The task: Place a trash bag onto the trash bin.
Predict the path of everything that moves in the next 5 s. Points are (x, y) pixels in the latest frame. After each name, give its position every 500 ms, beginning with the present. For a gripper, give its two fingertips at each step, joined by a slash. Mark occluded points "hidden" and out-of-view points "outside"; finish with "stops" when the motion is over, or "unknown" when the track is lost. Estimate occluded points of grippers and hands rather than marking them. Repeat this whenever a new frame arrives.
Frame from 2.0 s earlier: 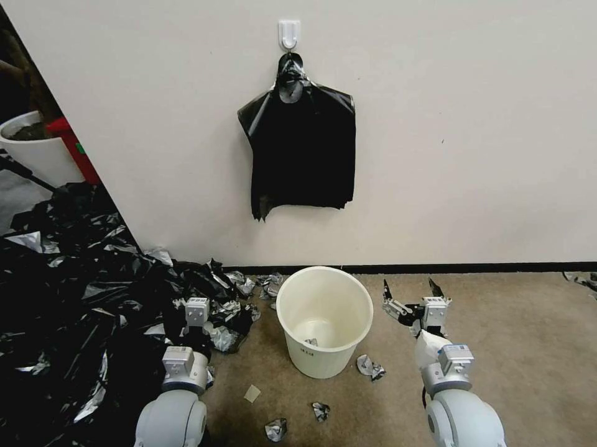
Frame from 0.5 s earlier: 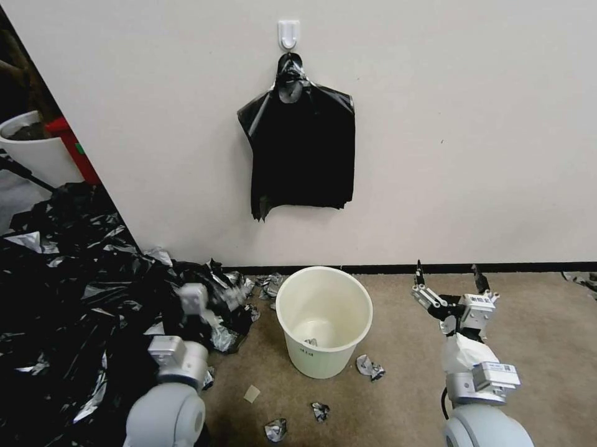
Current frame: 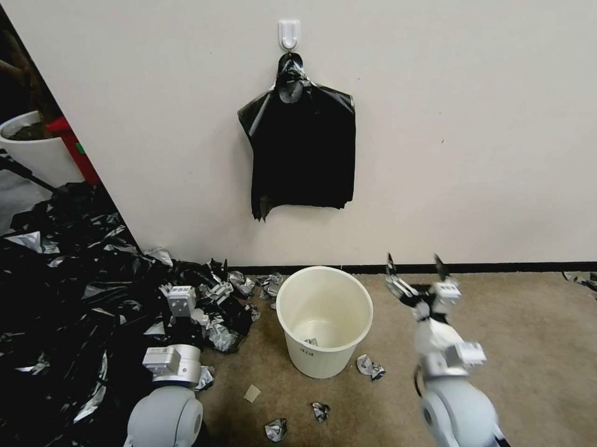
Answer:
robot's left gripper: (180, 262)/(226, 261) (179, 276)/(226, 273) (158, 285)/(207, 279) (149, 289)/(198, 282) (152, 291)/(201, 285) (152, 294)/(202, 289) (149, 296)/(199, 290) (152, 298)/(202, 292) (154, 299)/(202, 294) (157, 297)/(204, 292) (160, 294)/(207, 291)
robot's right gripper: (440, 260)/(393, 258) (346, 154)/(332, 131) (308, 105)/(295, 77) (290, 93)/(275, 66) (292, 81)/(282, 62) (294, 84)/(288, 72) (293, 76)/(291, 72) (288, 79)/(288, 79) (290, 153)/(290, 153) (287, 234)/(288, 234) (294, 243)/(294, 243)

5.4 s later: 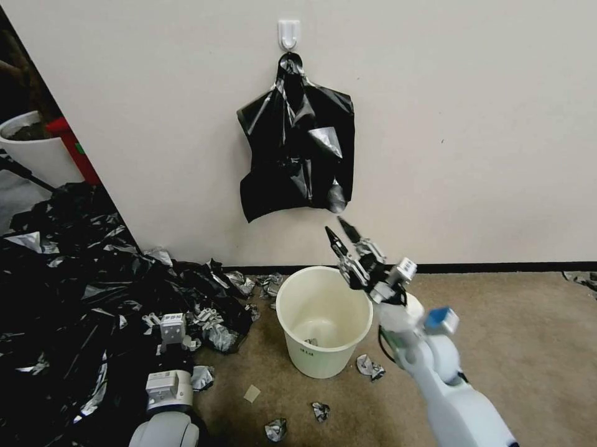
black plastic trash bag: (298, 150) (298, 150) (298, 150) (299, 150) (300, 150) (300, 150) (302, 155) (303, 159) stops
robot's left gripper: (162, 294)/(208, 290) (163, 294)/(209, 290) (161, 294)/(208, 289) (158, 295)/(205, 290) (156, 293)/(203, 289) (157, 291)/(204, 287) (167, 218)/(215, 222) (242, 107)/(281, 141) (280, 121)/(301, 163) (279, 147)/(290, 170) (271, 153)/(272, 154)
robot's right gripper: (339, 221)/(328, 230) (384, 156)/(342, 179) (348, 128)/(318, 166) (340, 117)/(322, 159) (331, 128)/(327, 164) (336, 155)/(334, 165) (334, 169)/(334, 169) (326, 146)/(326, 146) (319, 143)/(319, 143) (319, 140)/(319, 140) (330, 140)/(330, 140)

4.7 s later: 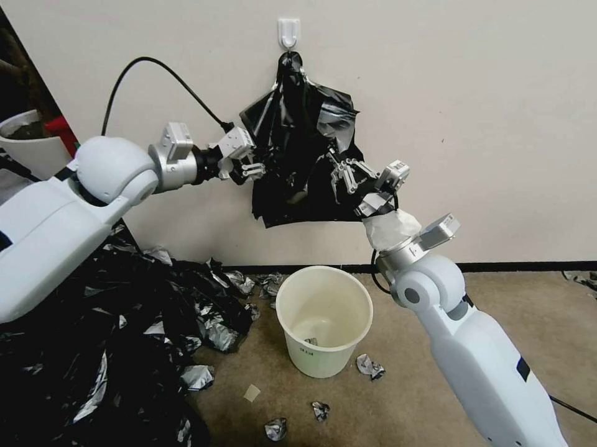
black plastic trash bag: (303, 160) (298, 165) (306, 200) (311, 252) (315, 269) (323, 290) (327, 286) (330, 278) (330, 273) (327, 283) (326, 285)
robot's left gripper: (277, 151)/(284, 166) (275, 161)/(275, 161) (263, 185)/(263, 186) (277, 199)/(277, 200) (287, 224)/(287, 224) (292, 267)/(293, 267) (302, 273)/(302, 273) (296, 268)/(296, 268) (294, 246)/(294, 246) (292, 270)/(292, 270) (297, 280)/(297, 280)
robot's right gripper: (322, 138)/(321, 138) (334, 151)/(334, 151) (353, 191)/(353, 191) (361, 205)/(361, 205) (362, 216)/(362, 216) (353, 245)/(353, 245) (361, 238)/(361, 238) (365, 220)/(365, 220) (365, 209)/(365, 209) (348, 241)/(348, 241) (355, 253)/(355, 253)

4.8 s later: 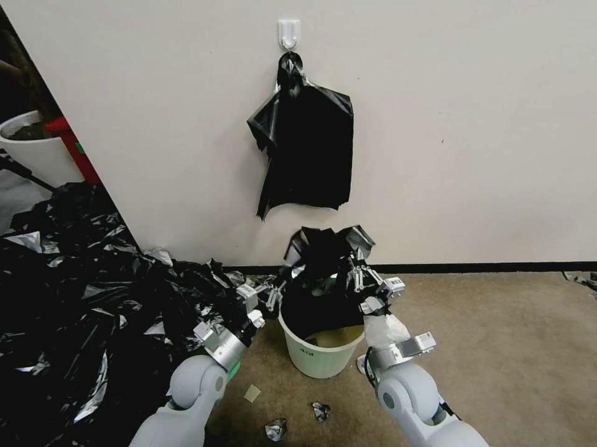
black plastic trash bag: (325, 280) (329, 293) (329, 301) (327, 309) (328, 321) (326, 328) stops
robot's left gripper: (291, 269)/(292, 269) (304, 288)/(304, 288) (287, 286)/(287, 286) (278, 315)/(278, 315) (281, 341)/(281, 341) (282, 339)/(282, 339) (282, 340)/(282, 340) (260, 340)/(274, 343) (244, 323)/(281, 334) (224, 268)/(267, 282) (185, 255)/(230, 259)
robot's right gripper: (347, 244)/(347, 244) (367, 281)/(367, 281) (375, 288)/(374, 288) (370, 319)/(369, 319) (374, 347)/(374, 347) (376, 344)/(376, 344) (376, 343)/(376, 343) (389, 351)/(366, 356) (397, 315)/(352, 322) (373, 257)/(342, 264) (357, 269)/(339, 281)

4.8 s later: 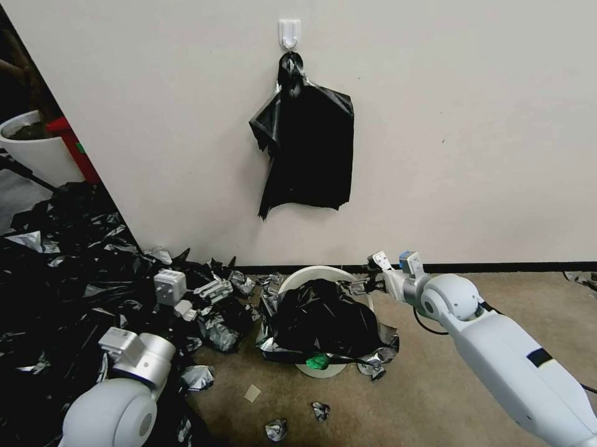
black plastic trash bag: (322, 325) (322, 325) (309, 313) (298, 301) (305, 298) (309, 293) (309, 293) (309, 292) (310, 292) (314, 292) (320, 292)
white plastic trash bin: (324, 320) (324, 320) (325, 312) (327, 306) (331, 310) (333, 312) (334, 312) (335, 312) (336, 312) (335, 316) (334, 320)
robot's left gripper: (192, 252)/(236, 260) (186, 262)/(230, 264) (182, 267)/(226, 266) (190, 271)/(233, 270) (187, 274)/(229, 273) (198, 271)/(236, 268) (218, 259)/(254, 260) (256, 264)/(287, 266) (295, 275)/(323, 282) (296, 289)/(317, 295) (300, 299)/(303, 300)
robot's right gripper: (363, 266)/(339, 281) (346, 273)/(336, 280) (348, 289)/(345, 289) (369, 294)/(366, 293) (380, 293)/(359, 289) (357, 278)/(324, 272) (337, 284)/(313, 280) (336, 282)/(331, 281) (335, 277)/(335, 277) (338, 277)/(338, 277) (353, 264)/(353, 264)

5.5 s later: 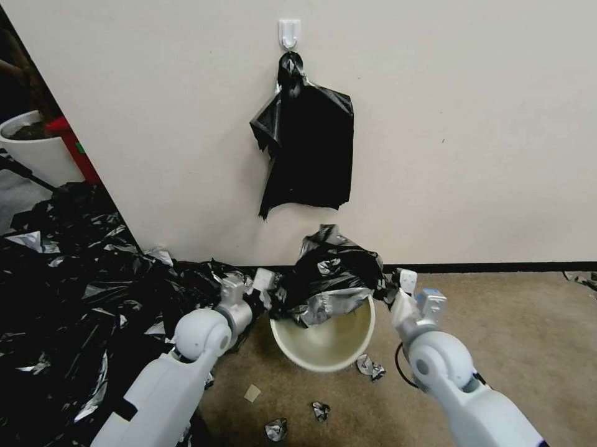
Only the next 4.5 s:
black plastic trash bag: (326, 278) (314, 278) (311, 282) (311, 275) (310, 274) (309, 276) (313, 275) (315, 273) (313, 275) (319, 277)
white plastic trash bin: (323, 319) (313, 282) (310, 278) (310, 271) (310, 269) (310, 270) (315, 271) (316, 271) (313, 272) (319, 276)
robot's left gripper: (294, 285)/(295, 286) (283, 253)/(284, 253) (277, 251)/(278, 251) (276, 254)/(277, 254) (274, 253)/(275, 253) (274, 254)/(275, 254) (279, 262)/(280, 262) stops
robot's right gripper: (374, 271)/(374, 271) (343, 324)/(342, 324) (362, 336)/(345, 337) (362, 318)/(326, 340) (348, 309)/(327, 331) (320, 320)/(315, 325) (326, 320)/(326, 320) (328, 331)/(323, 341) (354, 330)/(344, 365) (332, 272)/(319, 294)

